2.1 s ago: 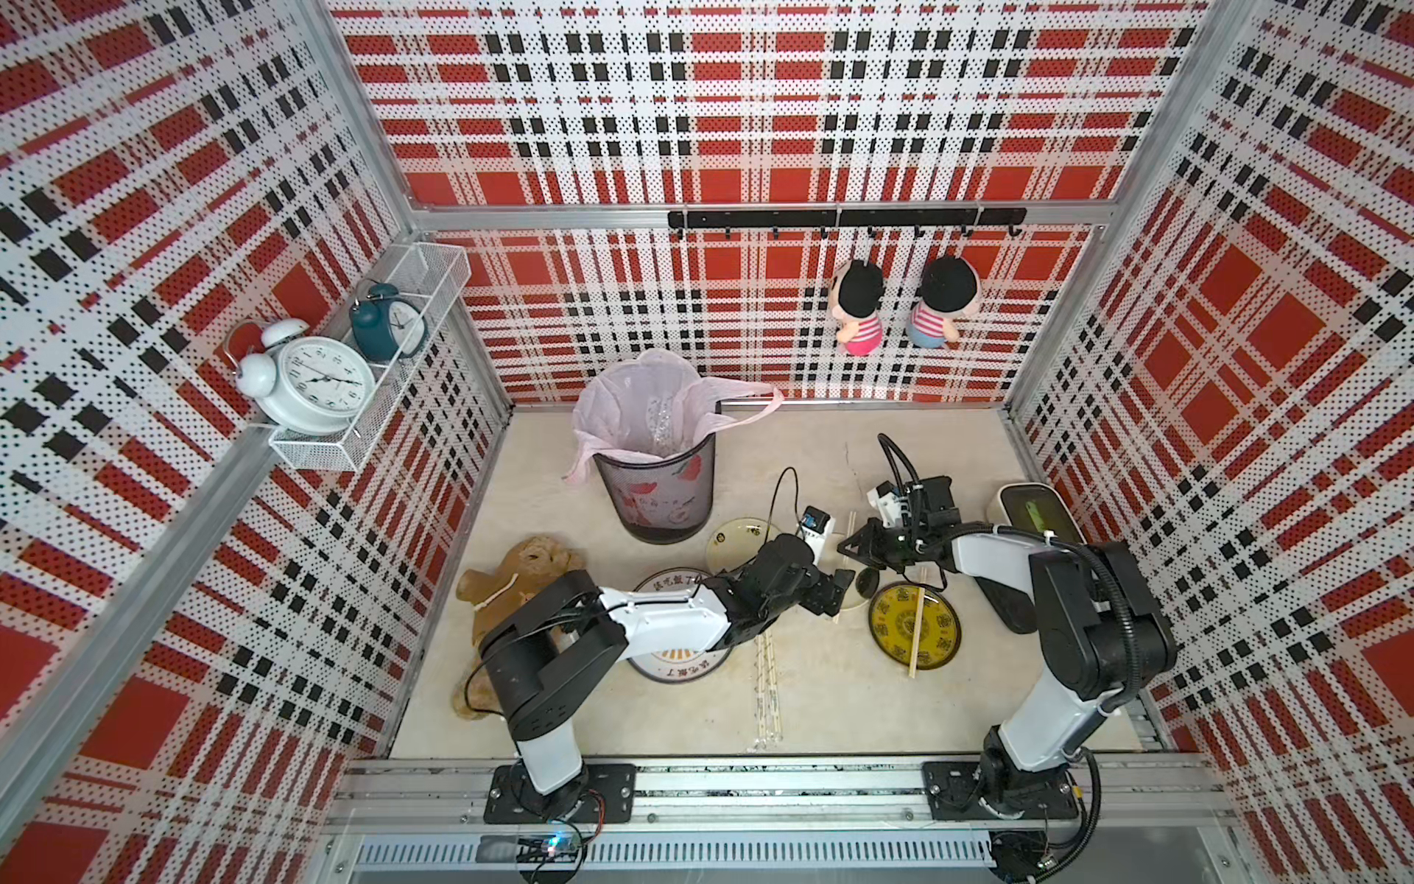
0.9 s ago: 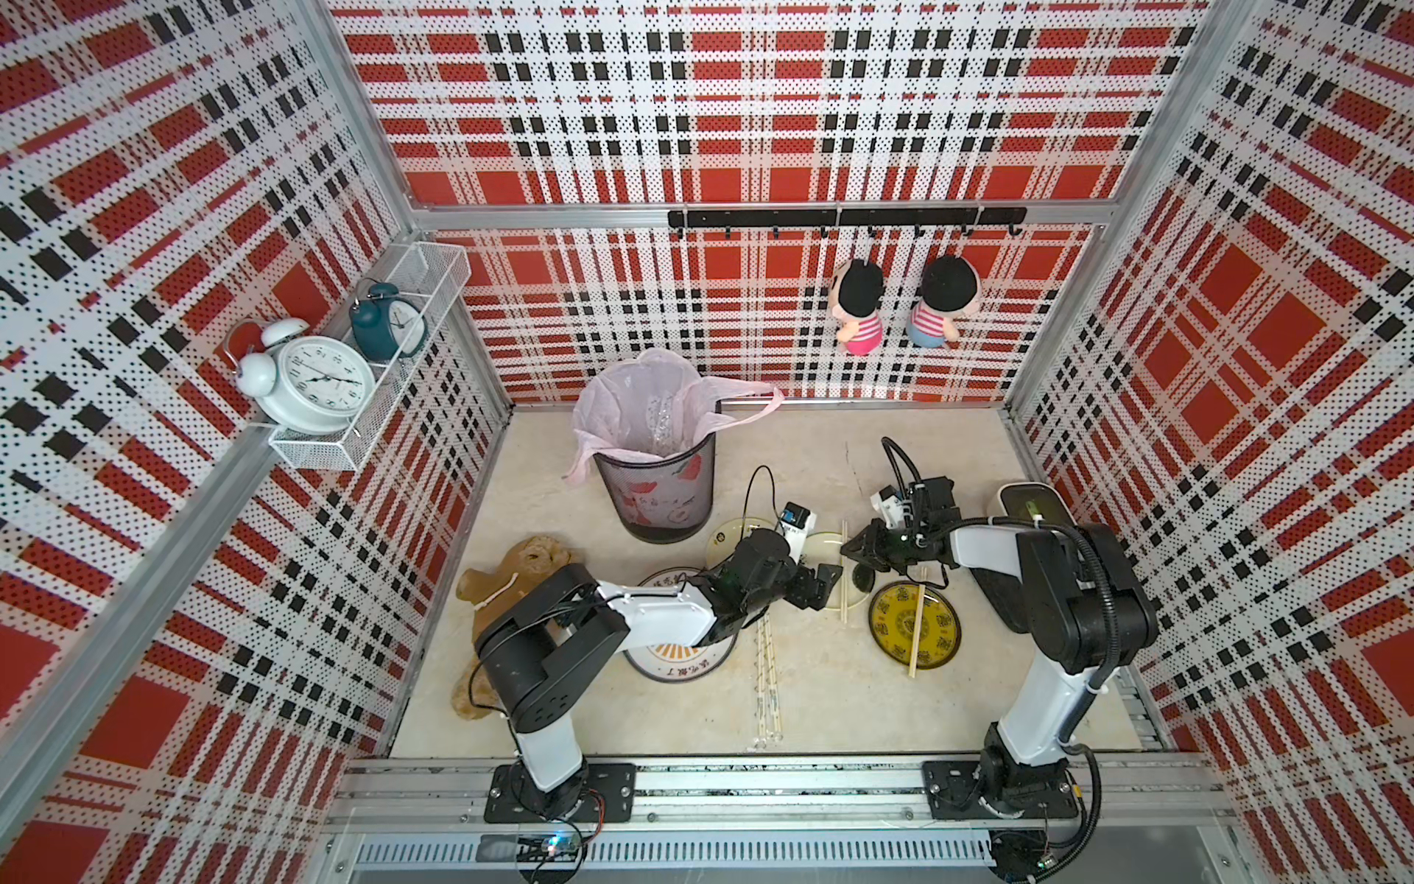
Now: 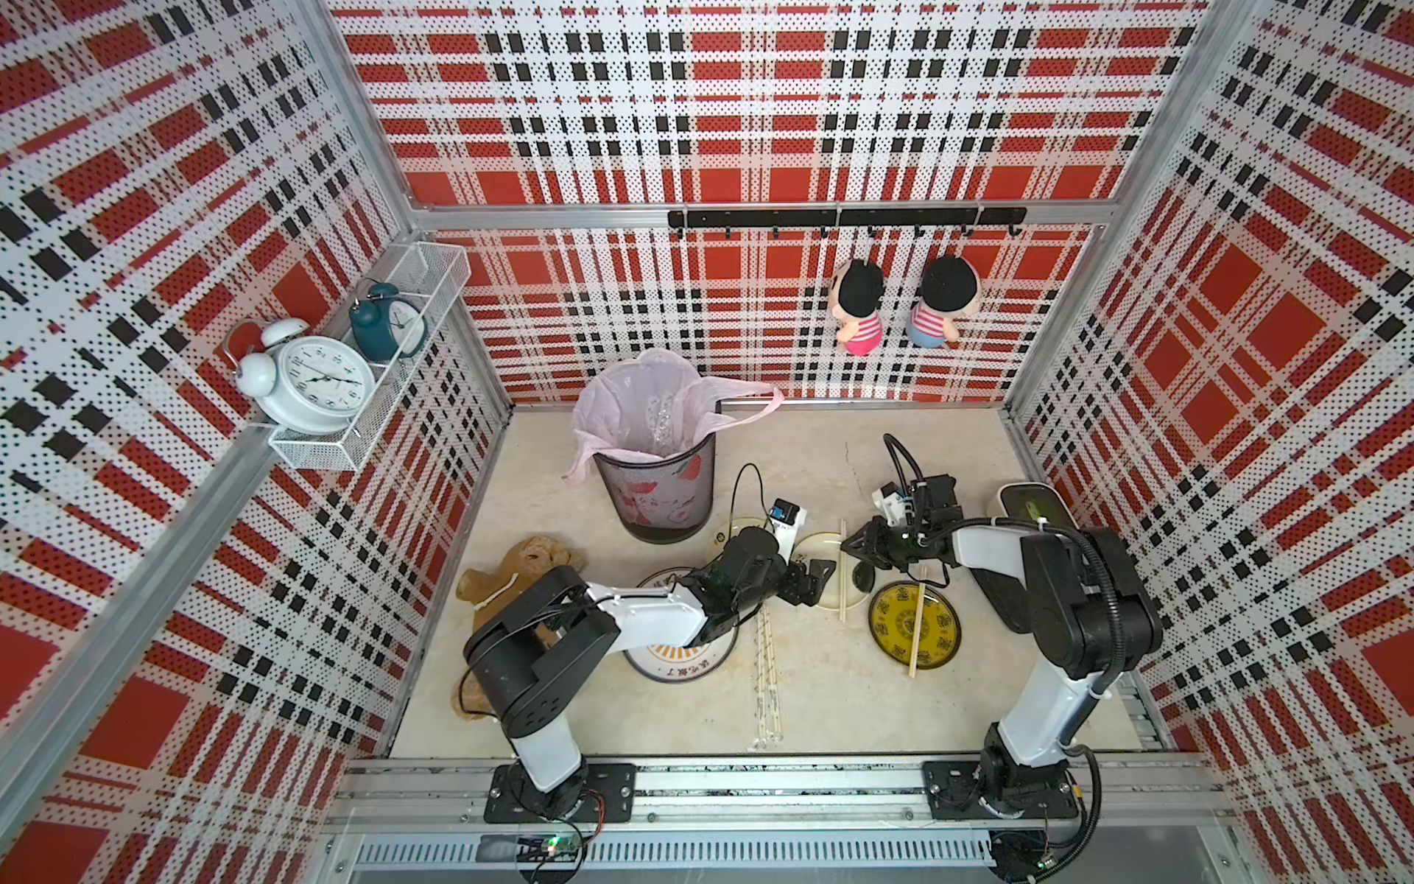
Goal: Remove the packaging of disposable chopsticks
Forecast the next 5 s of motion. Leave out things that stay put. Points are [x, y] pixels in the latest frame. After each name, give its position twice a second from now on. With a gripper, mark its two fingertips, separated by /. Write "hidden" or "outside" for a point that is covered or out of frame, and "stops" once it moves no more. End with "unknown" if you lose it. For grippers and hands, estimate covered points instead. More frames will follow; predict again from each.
robot's left gripper: [796, 548]/[835, 567] [785, 542]/[829, 562] [755, 547]/[801, 569] [729, 580]/[765, 606] [706, 593]/[746, 609] [710, 602]/[750, 618] stops
robot's right gripper: [843, 546]/[849, 550] [851, 534]/[864, 541] [837, 528]/[877, 534] [839, 561]/[880, 556] [786, 628]/[830, 607] [771, 656]/[797, 641] [770, 650]/[781, 645] [767, 658]/[785, 649] [786, 652]/[796, 648] [777, 660]/[802, 649] [796, 656]/[803, 654]

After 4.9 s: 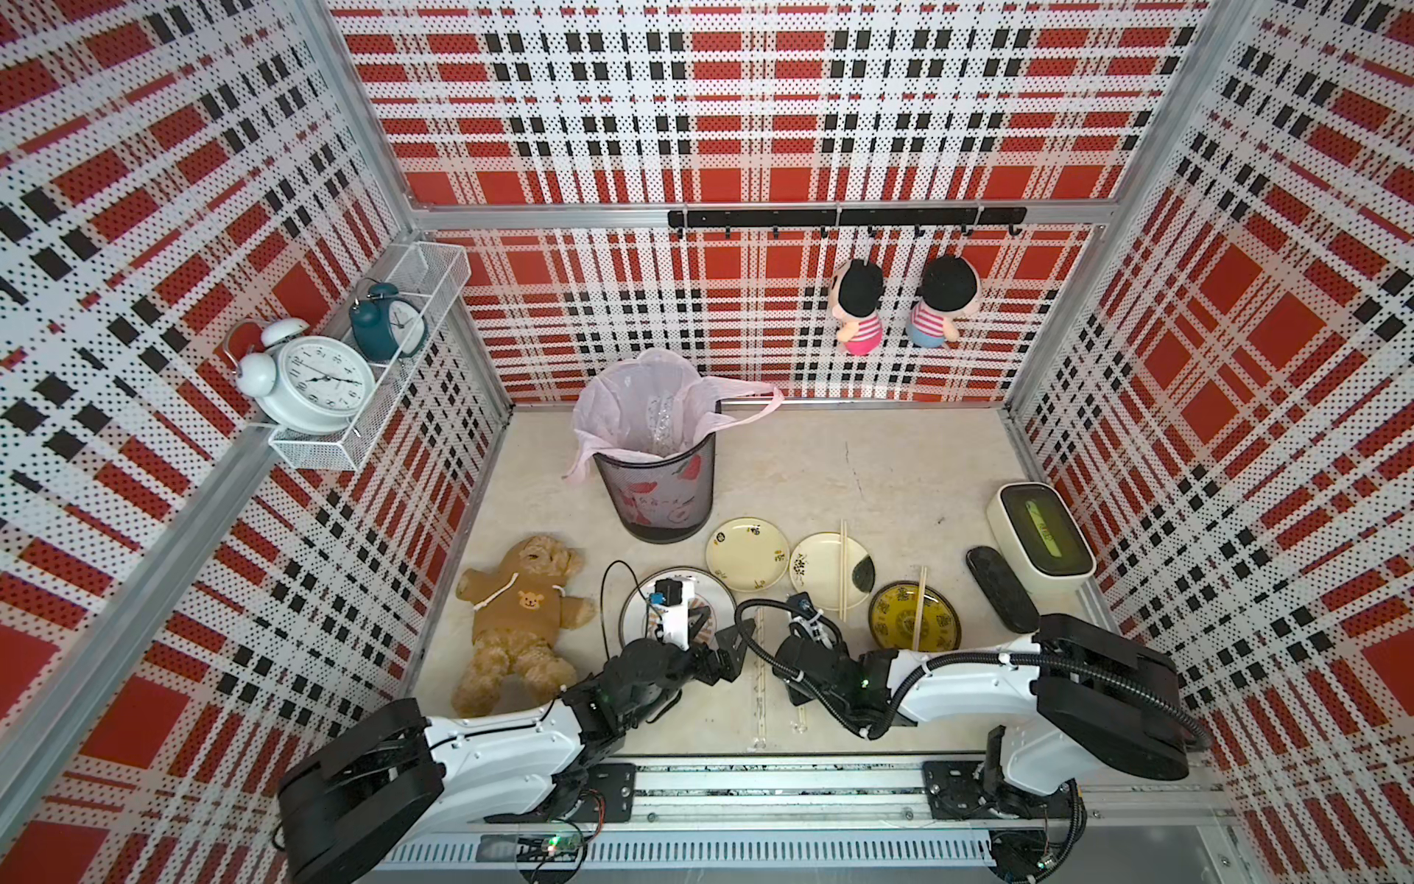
pair of wooden chopsticks: [795, 665] [800, 663] [800, 661] [810, 651] [804, 621] [794, 586] [784, 599] [784, 603] [795, 600] stops
clear plastic chopstick wrapper: [795, 670] [800, 667] [800, 665] [810, 655] [806, 625] [796, 590] [787, 603] [787, 606] [796, 602] stops
robot's left gripper: [711, 610]/[753, 624] [724, 613]/[763, 630] [724, 613]/[763, 631] [723, 617]/[764, 634] [742, 610]/[774, 635] [749, 573]/[774, 608] [782, 571]/[798, 606] [802, 587]/[803, 590] [814, 576]/[815, 579] [811, 582]/[813, 586] [809, 576]/[819, 597]
robot's right gripper: [791, 658]/[801, 654] [796, 663]/[815, 655] [803, 664]/[810, 661] [818, 665]/[820, 664] [812, 642]/[814, 641] [802, 601]/[803, 600] [794, 625]/[795, 622] [798, 632]/[799, 630] [794, 650]/[804, 608] [793, 649]/[797, 632] [799, 648]/[799, 646]

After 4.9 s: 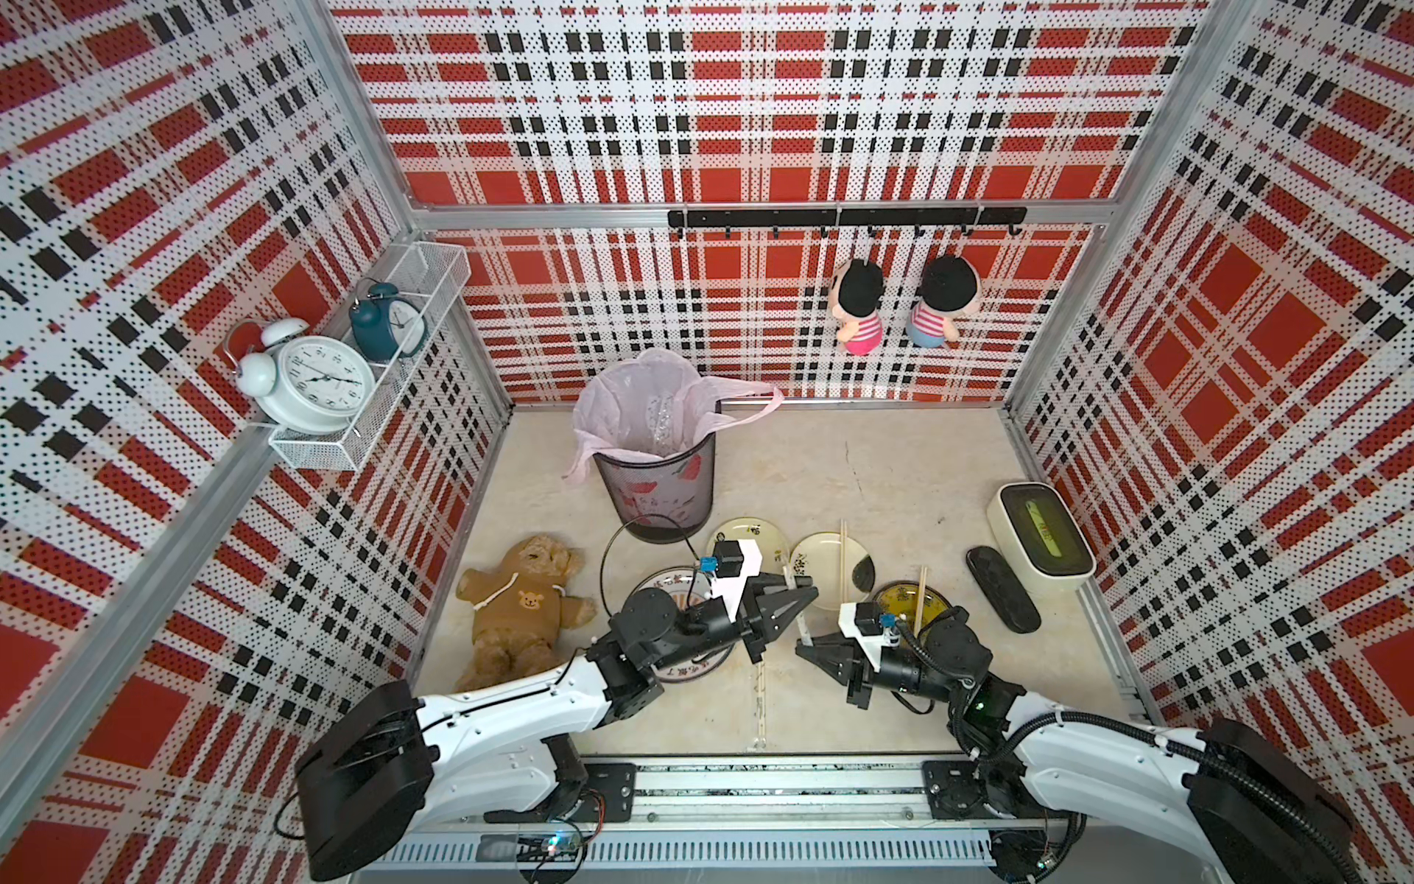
robot's left gripper: [810, 580]/[816, 592] [813, 583]/[815, 589] [809, 586]/[810, 590] [794, 583]/[796, 586] [790, 581]/[792, 585] [795, 584]/[797, 588] [800, 585]/[802, 589] [808, 604]/[811, 609] [812, 613]/[818, 627] [795, 581]/[817, 628] [800, 572]/[808, 589]
robot's right gripper: [798, 647]/[798, 644] [800, 650]/[800, 648] [797, 653]/[797, 651] [788, 647]/[788, 645] [784, 643]/[785, 641] [790, 645]/[790, 643] [791, 643]/[792, 640] [788, 624]/[789, 622] stops

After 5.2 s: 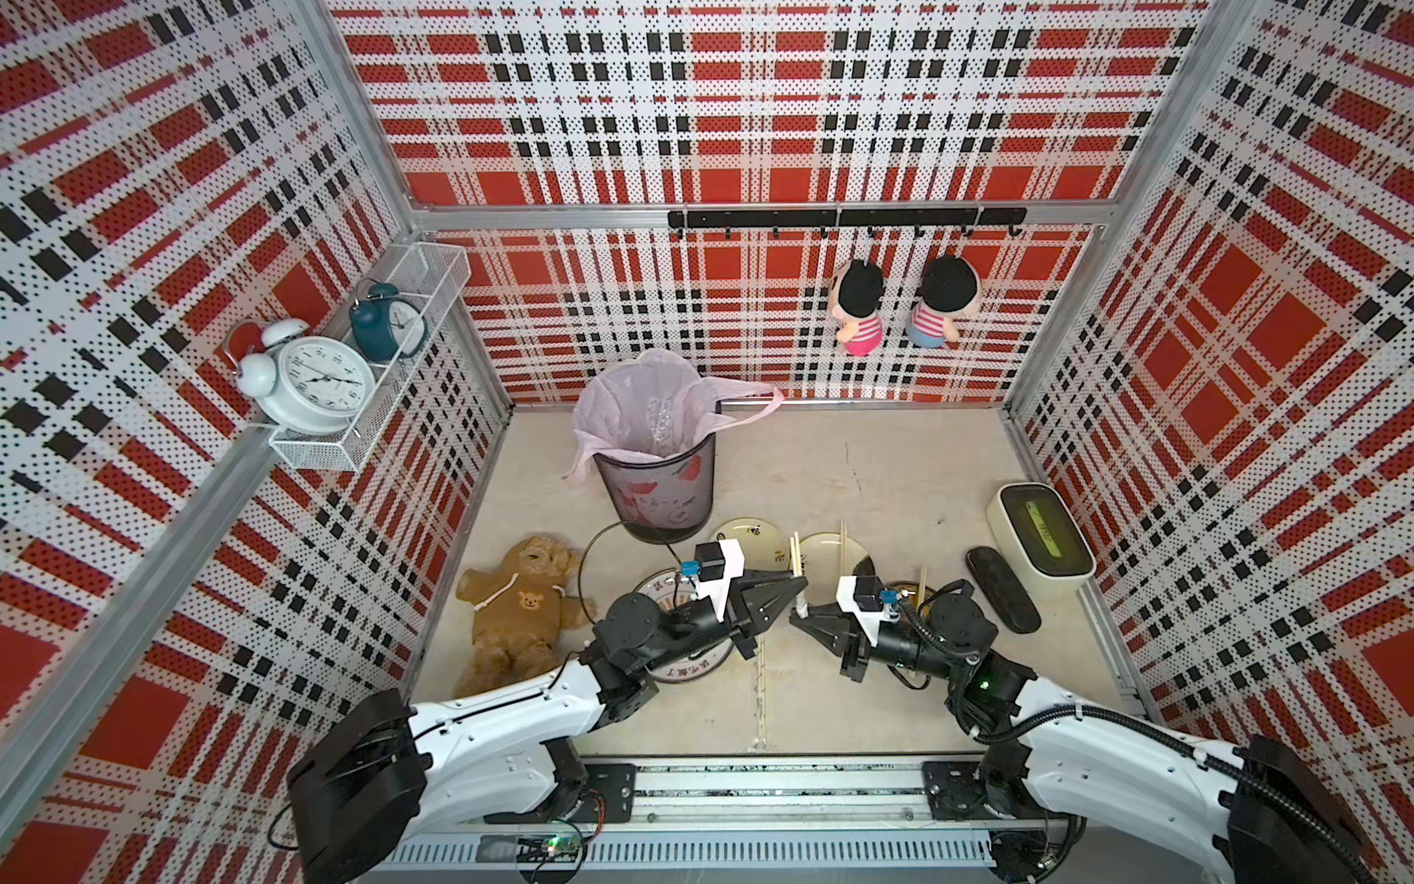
pair of wooden chopsticks: [798, 575] [797, 577] [796, 581] [795, 585] [804, 584] [806, 578] [805, 578] [804, 582] [799, 588] [789, 595] [776, 601]
clear plastic chopstick wrapper: [800, 603] [799, 607] [798, 612] [798, 616] [804, 615] [805, 610] [805, 614] [804, 620] [800, 625] [791, 633] [778, 638]
robot's left gripper: [804, 577]/[806, 582] [801, 585]/[803, 589] [813, 610]/[815, 614] [815, 614]/[819, 625] [804, 589]/[819, 631] [814, 590]/[816, 596] [816, 597]/[818, 601] [817, 608]/[819, 613] [817, 614]/[819, 618] [804, 625]/[805, 629] [788, 632]/[790, 636]
robot's right gripper: [790, 618]/[791, 615] [789, 624]/[790, 621] [790, 629]/[791, 627] [791, 627]/[791, 625] [793, 620]/[794, 618] [794, 621]/[794, 619] [795, 626]/[795, 624] [796, 634]/[797, 632] [794, 636]/[796, 630] [784, 648]/[803, 593] [780, 635]/[791, 578]

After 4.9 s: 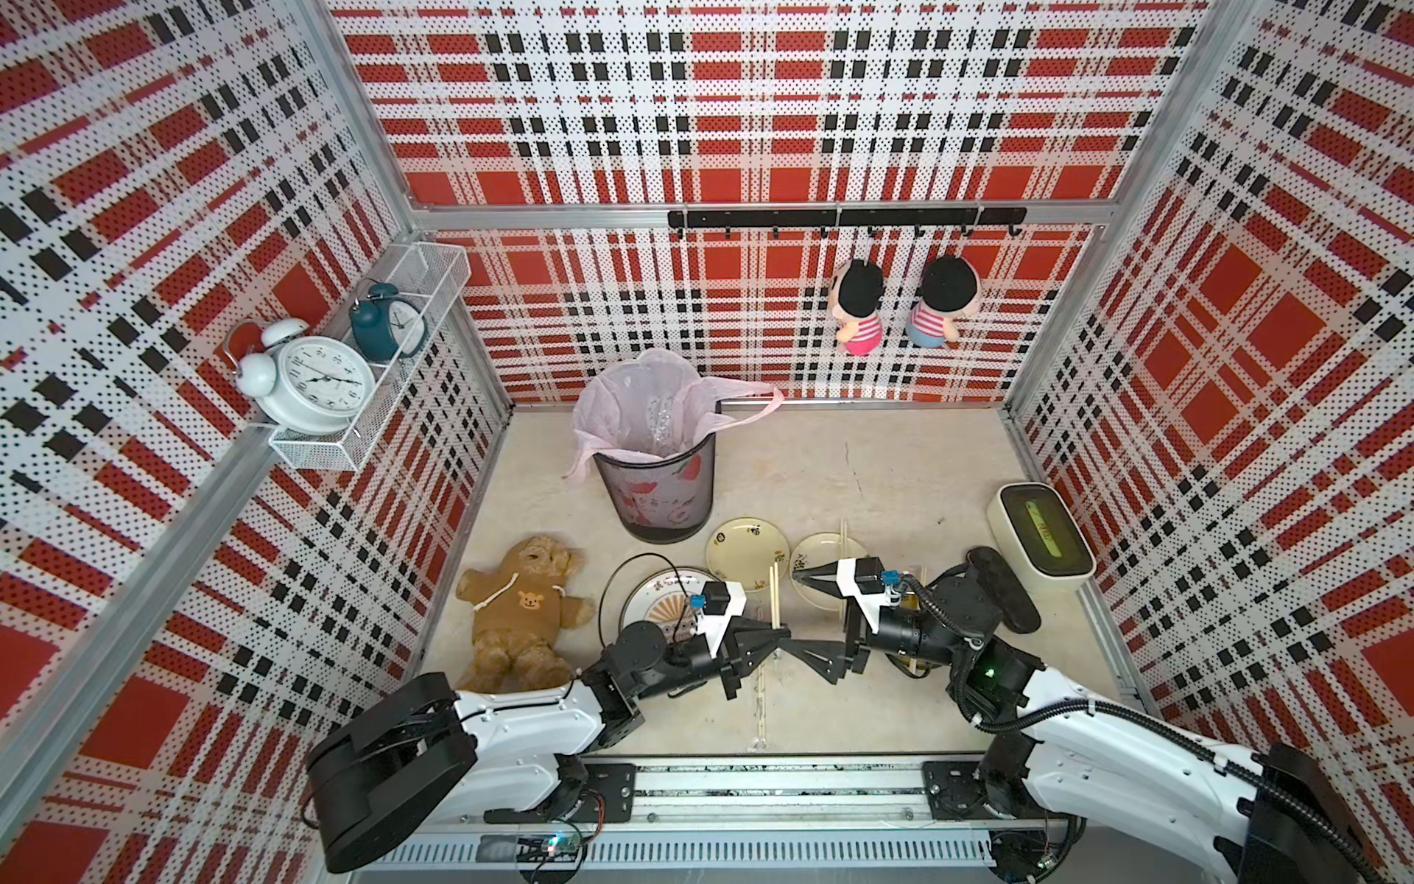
pair of wooden chopsticks: [775, 601] [782, 598] [789, 595] [795, 592] [800, 592] [806, 571] [816, 545] [820, 531] [823, 535] stops
clear plastic chopstick wrapper: [778, 639] [784, 636] [789, 634] [795, 632] [798, 632] [794, 636] [786, 636] [767, 569] hidden hidden hidden
robot's left gripper: [788, 631]/[790, 635] [789, 634]/[791, 638] [790, 634]/[791, 637] [804, 626]/[807, 631] [805, 625]/[809, 632] [801, 625]/[804, 631] [791, 642]/[794, 646] [770, 562]/[772, 563] [678, 376]/[680, 376] [654, 385]/[671, 382] [621, 378]/[679, 366]
robot's right gripper: [781, 640]/[793, 577] [771, 615]/[774, 596] [772, 613]/[772, 611] [789, 605]/[789, 602] [795, 596]/[795, 594] [798, 574]/[799, 572] [814, 539]/[815, 537] [816, 522]/[817, 521] [821, 526]/[822, 525] stops

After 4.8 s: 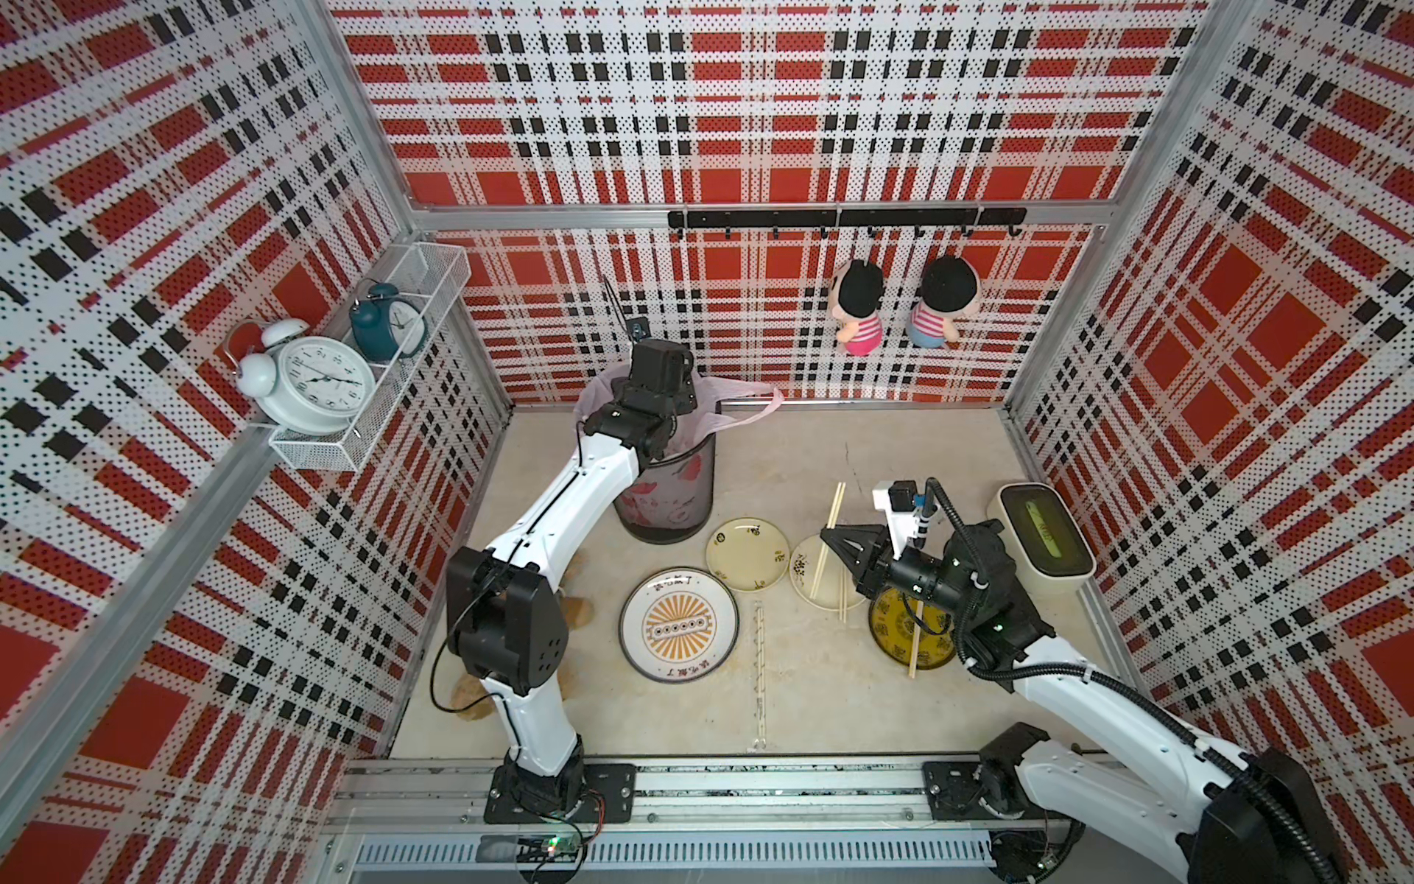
pair of wooden chopsticks: [828, 539] [817, 546] [811, 544] [789, 544] [771, 546] stops
robot's left gripper: [635, 384]/[678, 375] [616, 367]/[672, 354] [644, 389]/[704, 382] [690, 485]/[751, 490] [722, 544]/[765, 553] stops
robot's right gripper: [824, 531]/[825, 530] [815, 538]/[816, 537] [807, 534]/[808, 534] [785, 529]/[786, 529] [768, 532]/[770, 532] [765, 534]/[767, 534] [763, 537]/[764, 537] stops

